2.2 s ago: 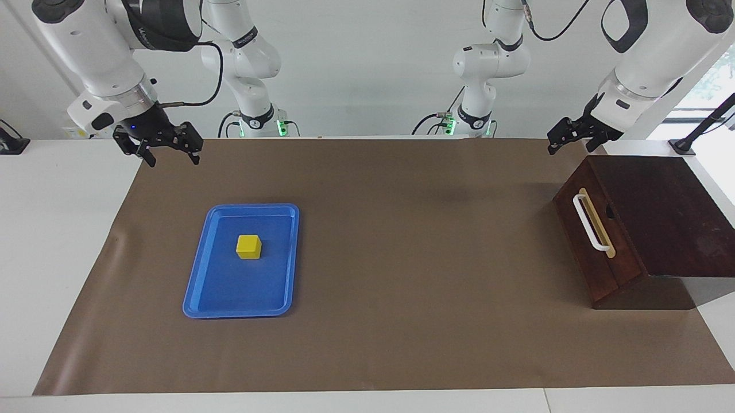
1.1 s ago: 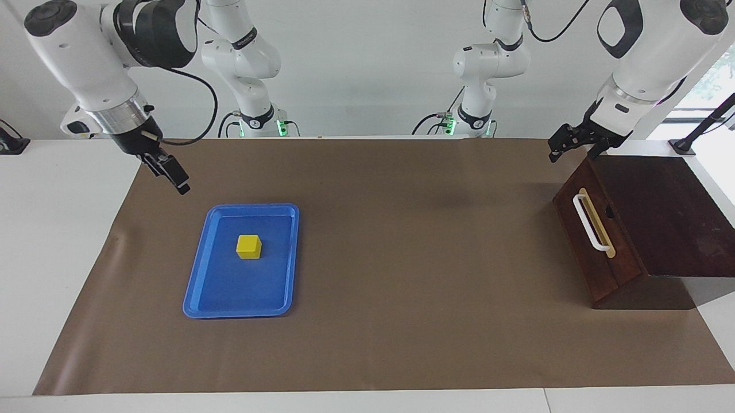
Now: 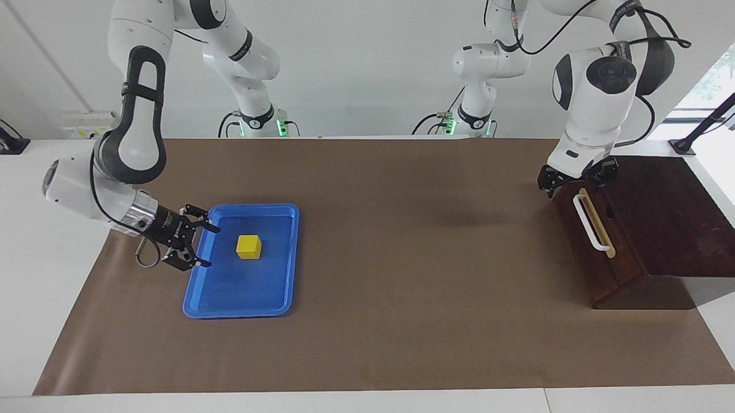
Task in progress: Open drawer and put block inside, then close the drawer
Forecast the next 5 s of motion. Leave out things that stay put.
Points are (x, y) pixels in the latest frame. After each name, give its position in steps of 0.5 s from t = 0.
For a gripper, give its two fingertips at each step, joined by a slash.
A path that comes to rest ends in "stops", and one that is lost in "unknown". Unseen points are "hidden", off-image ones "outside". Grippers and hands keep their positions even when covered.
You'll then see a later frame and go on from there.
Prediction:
yellow block: (248, 247) (248, 247) (248, 247) (248, 247) (248, 246) (247, 245) (255, 246) (299, 245) (359, 240) (389, 230) (389, 223)
wooden drawer with white handle: (636, 227) (636, 227) (636, 227) (636, 227) (633, 227) (623, 227) (610, 227) (589, 227) (579, 227) stops
robot's left gripper: (553, 196)/(593, 192) (554, 214)/(593, 209) (551, 225)/(589, 220) (555, 230)/(593, 226) (554, 237)/(591, 231) (540, 240)/(577, 234) (528, 240)/(564, 234) (506, 238)/(541, 234) (495, 237)/(530, 234) (496, 235)/(531, 231) (498, 226)/(532, 216)
robot's right gripper: (219, 233)/(211, 264) (238, 230)/(235, 259) (243, 230)/(241, 258) (247, 234)/(243, 262) (248, 235)/(245, 261) (250, 241)/(247, 257) (242, 247)/(238, 265) (300, 241)/(299, 260) (358, 236)/(355, 255) (386, 226)/(386, 245) (383, 220)/(385, 238)

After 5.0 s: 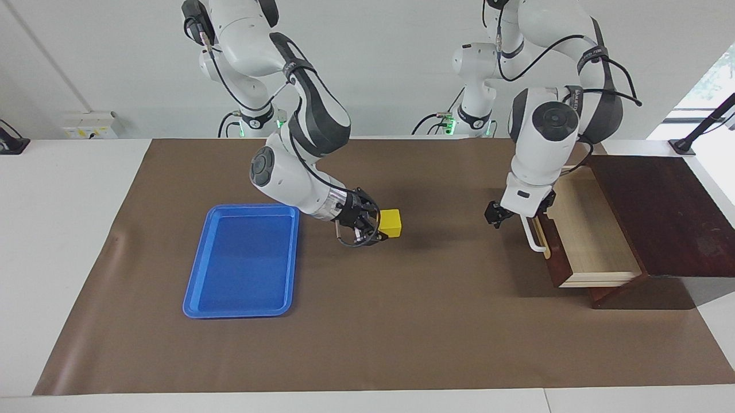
yellow block: (389, 223) (389, 222) (398, 218) (399, 219) (400, 220) (399, 219) (400, 218) (405, 217) (464, 210) (553, 209) (575, 208)
robot's left gripper: (498, 226)/(532, 216) (497, 232)/(508, 206) (461, 229)/(452, 199) (420, 216)/(411, 187) (419, 236)/(407, 207) (411, 237)/(399, 208) (407, 232)/(400, 213) (413, 228)/(406, 211) (470, 222)/(463, 203) (561, 222)/(553, 201) (593, 219)/(588, 199)
robot's right gripper: (383, 220)/(385, 238) (382, 219)/(385, 237) (391, 215)/(394, 233) (392, 217)/(396, 235) (393, 217)/(397, 234) (393, 217)/(397, 235) (393, 217)/(398, 234) (386, 213)/(391, 241) (310, 204)/(317, 234) (219, 172)/(242, 190) (169, 154)/(209, 159)

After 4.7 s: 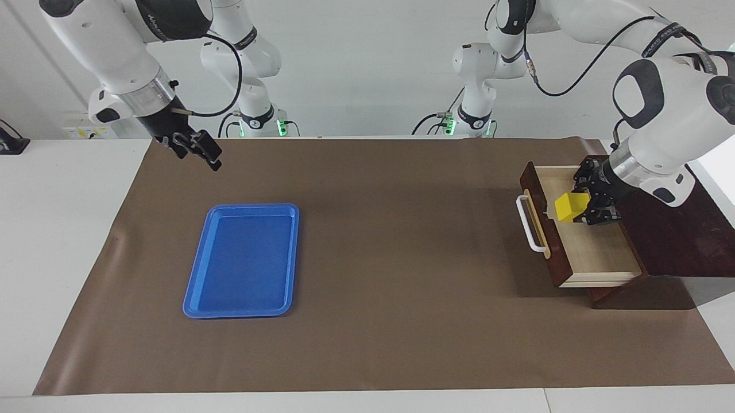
yellow block: (572, 206) (578, 210) (579, 219) (577, 224) (576, 226) (576, 226) (577, 226) (583, 226) (593, 226) hidden hidden
wooden drawer with white handle: (579, 227) (579, 227) (579, 227) (579, 227) (579, 227) (579, 227) (579, 227) (585, 227) (601, 227) (625, 227) (636, 227)
robot's left gripper: (578, 220)/(572, 199) (585, 222)/(580, 202) (580, 230)/(575, 212) (586, 237)/(579, 219) (585, 240)/(574, 211) (570, 235)/(559, 203) (547, 236)/(537, 204) (549, 238)/(539, 206) (574, 237)/(562, 206) (603, 233)/(591, 202) (612, 231)/(601, 200)
robot's right gripper: (186, 156)/(218, 168) (167, 157)/(208, 159) stops

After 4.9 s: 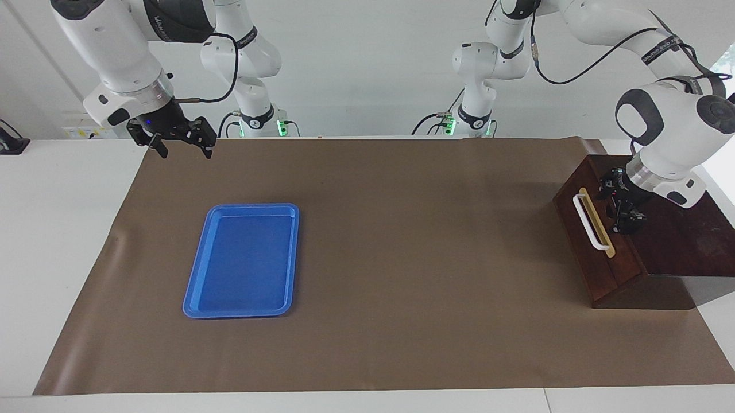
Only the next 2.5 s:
robot's left gripper: (612, 231)/(601, 200) (593, 229)/(588, 199) (561, 201)/(578, 179) (543, 177)/(575, 167) (537, 164)/(572, 159) (542, 162)/(580, 159)

